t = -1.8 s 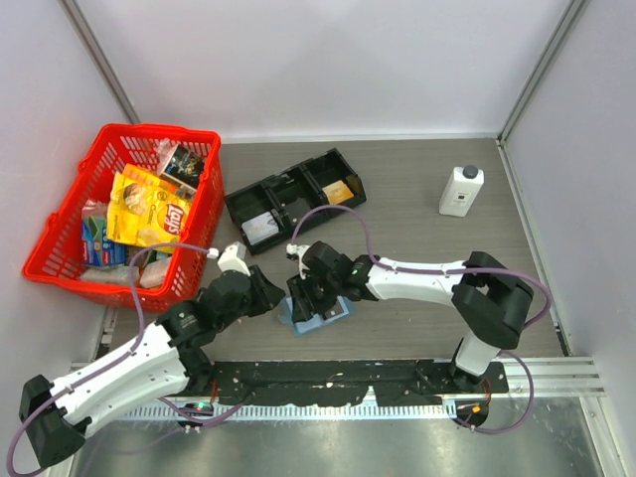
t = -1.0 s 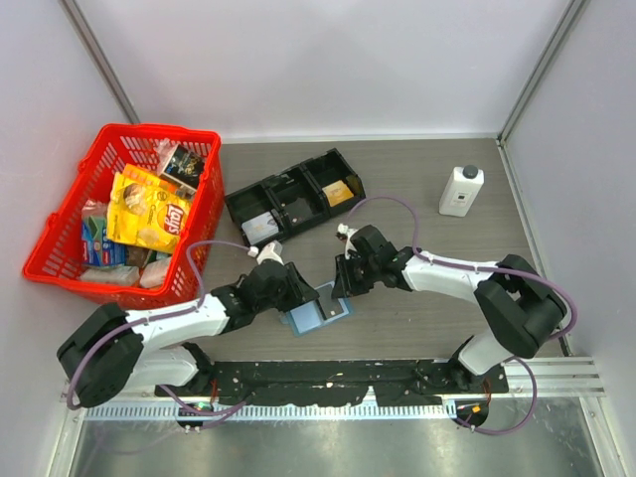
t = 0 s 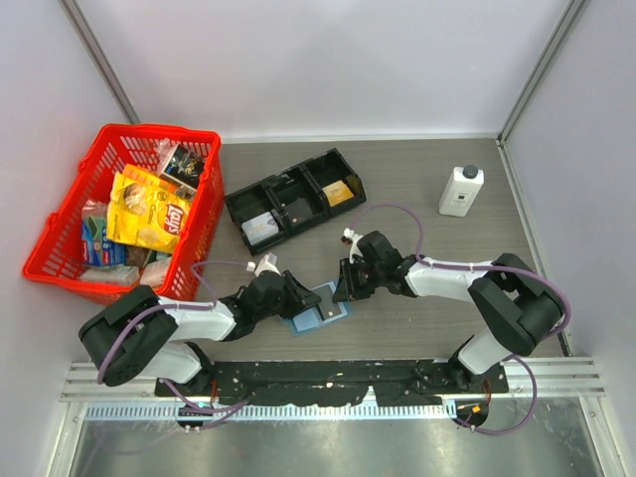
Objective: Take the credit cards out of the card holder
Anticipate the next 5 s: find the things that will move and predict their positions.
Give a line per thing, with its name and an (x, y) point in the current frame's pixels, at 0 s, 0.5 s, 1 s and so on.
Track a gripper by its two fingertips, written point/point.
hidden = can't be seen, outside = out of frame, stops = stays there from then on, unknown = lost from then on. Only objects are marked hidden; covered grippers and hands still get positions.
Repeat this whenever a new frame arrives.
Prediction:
black credit card: (327, 302) (327, 301) (324, 304) (318, 309) (315, 311) (315, 312) (315, 312) (314, 312) (306, 309) (292, 282) (285, 228)
robot's left gripper: (314, 302)/(319, 298) (319, 297)/(320, 296) (314, 300)/(314, 300) (305, 306)/(305, 306) (304, 309)/(304, 309) (304, 309)/(306, 308) (305, 313)/(310, 309) (310, 316)/(311, 315) (303, 313)/(303, 313) (289, 291)/(289, 291) (285, 230)/(285, 230)
robot's right gripper: (334, 300)/(337, 299) (334, 302)/(337, 301) (334, 303)/(338, 302) (334, 302)/(337, 302) (323, 297)/(326, 296) (322, 309)/(324, 309) (321, 309)/(323, 309) (322, 305)/(325, 305) (325, 306)/(328, 306) (330, 305)/(336, 304) (335, 300)/(346, 296)

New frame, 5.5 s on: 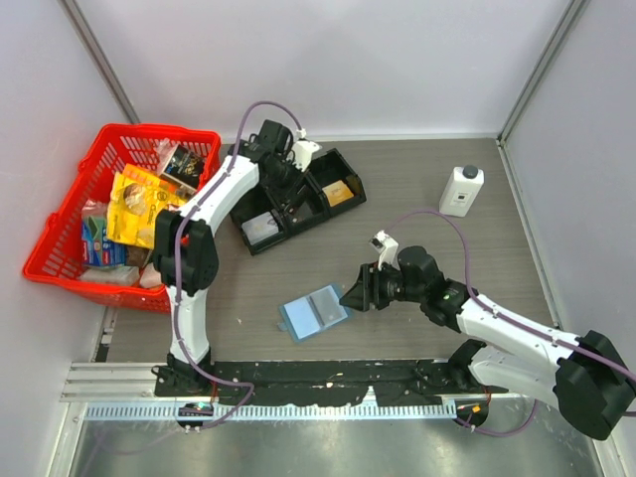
robot's left gripper: (296, 202)/(296, 202) (299, 208)/(300, 208) (292, 189)/(300, 194) (287, 222)/(300, 226) (292, 298)/(305, 298) (292, 315)/(300, 314) (301, 312)/(305, 312) (301, 312)/(305, 312) (296, 315)/(301, 315) (290, 309)/(298, 307) (294, 319)/(300, 318)
robot's right gripper: (341, 301)/(352, 297) (344, 307)/(357, 303) (342, 304)/(355, 299) (335, 305)/(349, 300) (331, 310)/(343, 305) (331, 312)/(341, 308) (326, 311)/(334, 308) (314, 311)/(321, 307) (309, 308)/(314, 305) (316, 308)/(325, 304) (326, 308)/(338, 304)

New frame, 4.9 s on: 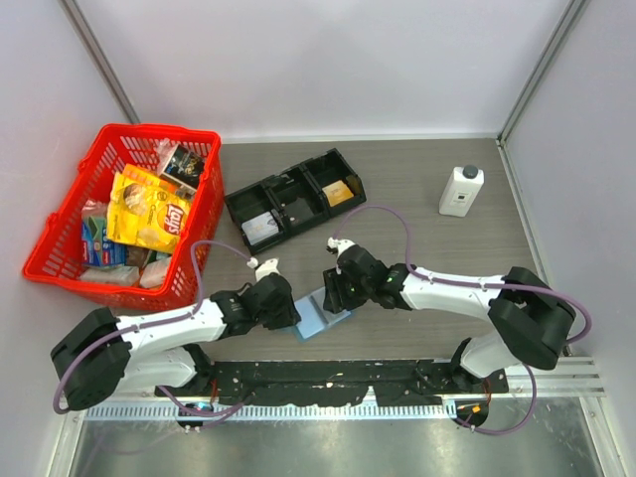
robot's left gripper: (292, 319)/(299, 317) (295, 319)/(301, 318) (297, 319)/(302, 318) (297, 319)/(303, 318) (297, 319)/(303, 319) (297, 319)/(303, 319) (297, 319)/(303, 319) (297, 319)/(303, 319) (297, 319)/(303, 319) (291, 312)/(299, 310) (280, 302)/(292, 297)
robot's right gripper: (325, 307)/(337, 302) (328, 307)/(340, 302) (330, 304)/(342, 299) (328, 307)/(337, 303) (332, 303)/(345, 297) (331, 306)/(343, 301) (332, 305)/(344, 300) (330, 309)/(341, 304) (323, 316)/(331, 311) (305, 331)/(312, 325) (301, 334)/(310, 325)

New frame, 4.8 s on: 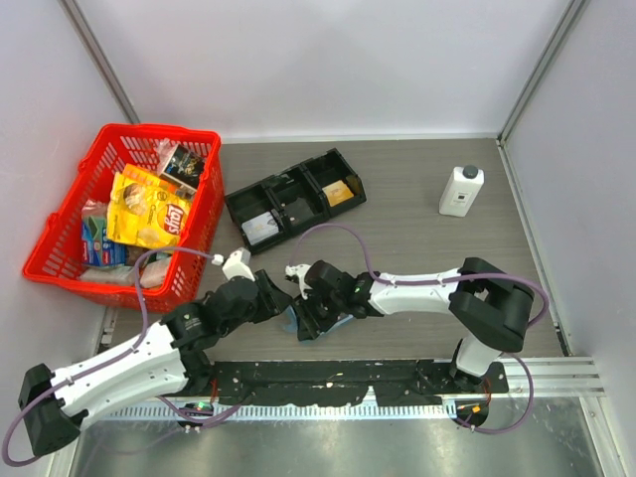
robot's left gripper: (279, 302)/(291, 297) (291, 299)/(301, 294) (317, 303)/(325, 299) (316, 312)/(321, 307) (318, 311)/(323, 307) (321, 309)/(324, 307) (321, 307)/(321, 307) (313, 308)/(313, 308) (307, 309)/(307, 309) (329, 299)/(329, 299) (331, 306)/(331, 306)
robot's right gripper: (300, 338)/(309, 330) (309, 309)/(318, 301) (340, 300)/(345, 298) (339, 305)/(342, 304) (337, 306)/(340, 305) (336, 306)/(339, 305) (335, 306)/(338, 306) (337, 304)/(340, 303) (342, 299)/(354, 294) (342, 291)/(351, 274) (344, 299)/(344, 295)

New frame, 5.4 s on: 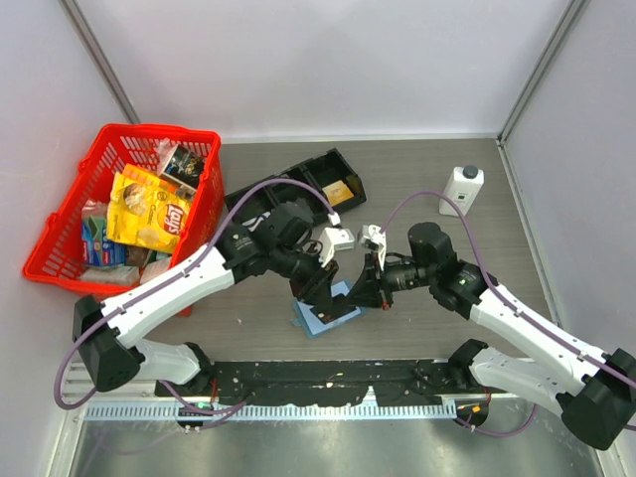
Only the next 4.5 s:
black credit card: (333, 308) (334, 292) (335, 277) (314, 250) (290, 220) (287, 204) (296, 210) stops
robot's left gripper: (331, 300)/(332, 305) (319, 269)/(325, 279) (323, 267)/(326, 275) (325, 269)/(325, 269) (297, 228)/(297, 228) (294, 201)/(294, 201) (295, 202)/(300, 202) (256, 182)/(279, 180) (184, 214)/(220, 201) (143, 258)/(177, 243)
robot's right gripper: (343, 301)/(343, 301) (344, 284)/(344, 284) (347, 271)/(347, 271) (349, 269)/(349, 269) (358, 263)/(369, 249) (370, 262)/(387, 247) (376, 265)/(395, 251) (397, 257)/(422, 246) (435, 249)/(469, 248) (444, 242)/(478, 246)

